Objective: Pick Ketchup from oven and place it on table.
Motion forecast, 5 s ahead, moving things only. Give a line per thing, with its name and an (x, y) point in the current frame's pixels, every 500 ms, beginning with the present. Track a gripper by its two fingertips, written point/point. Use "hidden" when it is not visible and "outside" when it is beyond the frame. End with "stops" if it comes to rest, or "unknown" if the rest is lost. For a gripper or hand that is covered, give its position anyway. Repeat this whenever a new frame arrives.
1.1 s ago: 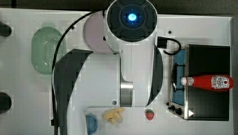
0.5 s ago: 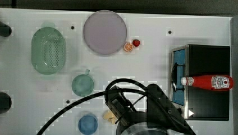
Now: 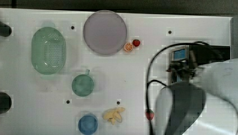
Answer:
red ketchup bottle: hidden (209, 82) (209, 82) (204, 82) (200, 82) (195, 79) (183, 66) (172, 53) (165, 44) stops
robot gripper: (182, 78)/(184, 100) (208, 72)/(209, 96) (212, 72)/(212, 94) (207, 73)/(209, 92) (203, 74)/(205, 90) (193, 74)/(197, 88) (164, 70)/(171, 79) (135, 67)/(146, 71) (116, 66)/(131, 67) (121, 69)/(136, 72) (126, 70)/(140, 74)

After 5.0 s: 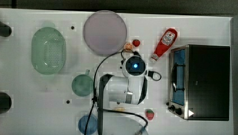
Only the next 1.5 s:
robot gripper: (126, 71)/(140, 75) (130, 59)/(145, 64) (137, 46)/(154, 53) (143, 39)/(163, 45)

